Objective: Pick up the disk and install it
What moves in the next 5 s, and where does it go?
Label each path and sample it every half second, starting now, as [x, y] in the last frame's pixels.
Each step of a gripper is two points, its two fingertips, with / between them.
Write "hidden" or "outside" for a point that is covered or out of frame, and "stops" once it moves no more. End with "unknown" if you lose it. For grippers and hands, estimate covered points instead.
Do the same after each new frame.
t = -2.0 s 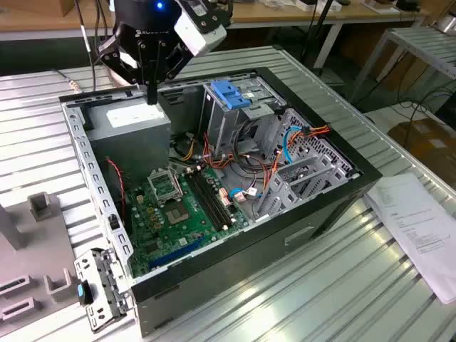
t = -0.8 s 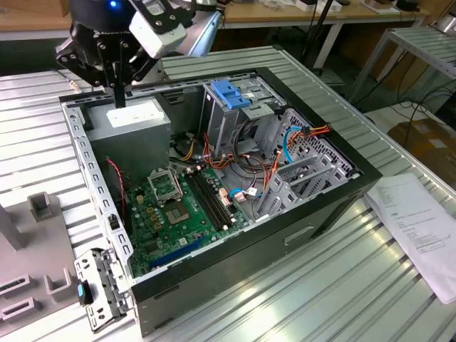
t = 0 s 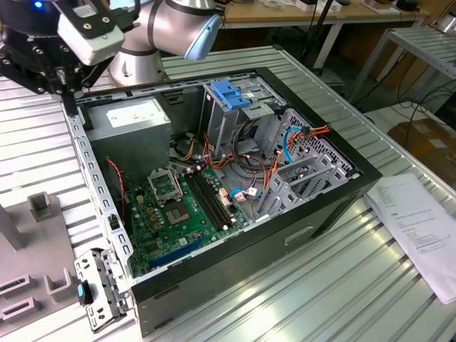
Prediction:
gripper: [70, 117]/[69, 117] [43, 123]/[42, 123] [18, 130]/[17, 131] outside outside outside outside outside stops

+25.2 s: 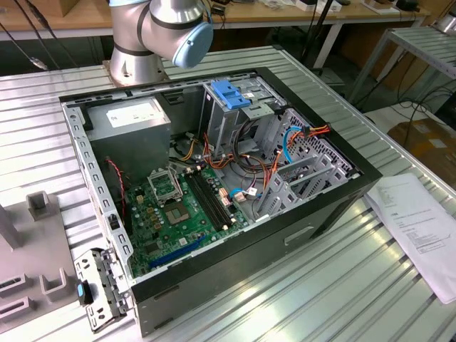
hard disk in blue caddy: hidden hidden hidden hidden hidden [3, 99] [7, 86] [13, 66] [22, 58] [29, 56] [33, 55]

